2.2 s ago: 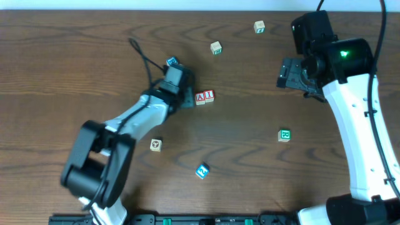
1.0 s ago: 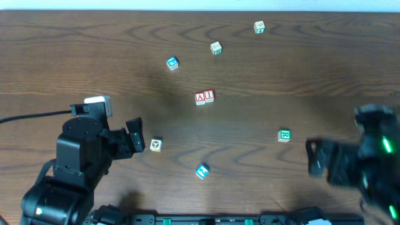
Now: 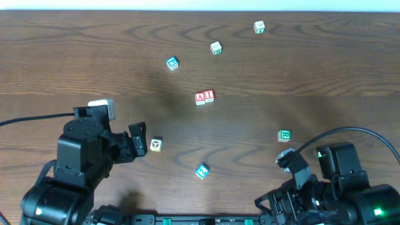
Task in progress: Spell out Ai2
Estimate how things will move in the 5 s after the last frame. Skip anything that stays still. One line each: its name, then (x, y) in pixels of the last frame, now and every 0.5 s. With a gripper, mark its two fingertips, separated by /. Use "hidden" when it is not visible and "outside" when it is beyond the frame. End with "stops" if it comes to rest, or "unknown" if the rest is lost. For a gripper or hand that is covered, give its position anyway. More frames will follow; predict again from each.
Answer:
robot's left gripper: (109, 128)/(144, 125) (108, 128)/(143, 124) (106, 128)/(141, 124) (104, 128)/(139, 123) (103, 128)/(138, 123) (102, 128)/(137, 123) (99, 128)/(135, 122) stops
robot's right gripper: (256, 203)/(281, 189) (240, 192)/(268, 175) (210, 193)/(238, 175) (197, 188)/(222, 168) (194, 185)/(213, 159) (194, 183)/(210, 157) (197, 180)/(207, 163) (200, 172)/(204, 167) (206, 153)/(211, 148) (211, 126)/(217, 123) (224, 92)/(231, 90)

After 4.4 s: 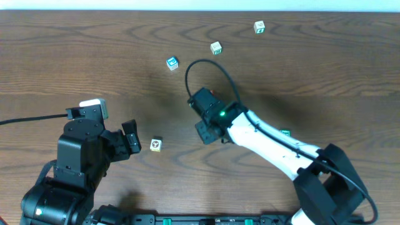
robot's left gripper: (98, 128)/(134, 122) (98, 128)/(134, 122) (98, 125)/(134, 119) (97, 125)/(134, 119) (97, 123)/(134, 117) (97, 123)/(134, 117) (97, 123)/(134, 117) (99, 122)/(135, 116) stops
robot's right gripper: (208, 132)/(214, 129) (222, 96)/(229, 95) (221, 88)/(228, 86) (220, 89)/(226, 87) (220, 92)/(226, 91) (220, 92)/(227, 91) (218, 92)/(228, 90) (222, 89)/(232, 88) (219, 88)/(229, 86) (227, 84)/(237, 82) (239, 85)/(250, 84)

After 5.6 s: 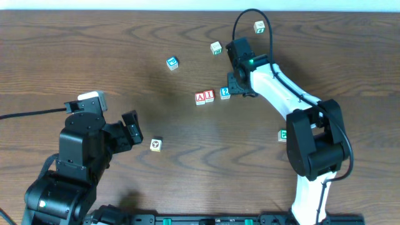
blue number 2 block: (225, 93) (224, 93) (221, 94) (219, 94) stops
robot's left gripper: (99, 120)/(135, 113) (99, 120)/(135, 113) (99, 120)/(135, 112) (99, 120)/(135, 112) (99, 120)/(135, 112) (99, 120)/(135, 112) (99, 117)/(135, 110) (76, 123)/(122, 131) (54, 185)/(103, 203) (72, 136)/(116, 140) (99, 112)/(136, 112)
robot's right gripper: (238, 86)/(248, 86) (232, 91)/(242, 90) (227, 91)/(237, 90) (226, 90)/(235, 90) (225, 90)/(234, 90) (224, 90)/(234, 89) (235, 67)/(264, 67) (267, 80)/(307, 75) (308, 143)/(355, 137) (274, 131)/(312, 122) (256, 125)/(289, 114)

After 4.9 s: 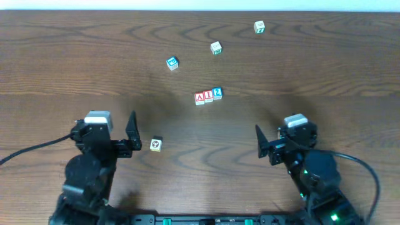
robot's left gripper: (94, 112)/(132, 112) (104, 118)/(137, 117) (104, 143)/(135, 143) (102, 160)/(133, 160) (101, 160)/(132, 160) (101, 137)/(134, 136) (100, 133)/(133, 131) (96, 132)/(130, 130) (99, 135)/(132, 132) (95, 135)/(127, 131) (85, 138)/(118, 130)
robot's right gripper: (258, 126)/(292, 115) (256, 119)/(289, 109) (255, 140)/(284, 129) (262, 144)/(293, 134) (270, 144)/(303, 136) (272, 149)/(305, 142) (270, 152)/(301, 145) (275, 129)/(310, 123) (274, 130)/(309, 125) (277, 129)/(312, 125) (286, 127)/(322, 126)

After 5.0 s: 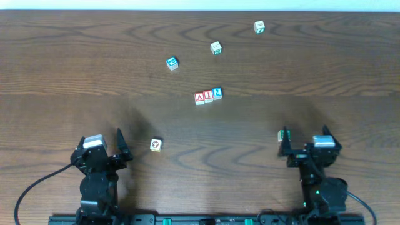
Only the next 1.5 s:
robot's left gripper: (85, 138)/(118, 130) (79, 140)/(111, 130) stops
robot's right gripper: (286, 127)/(322, 126) (297, 126)/(333, 128) stops

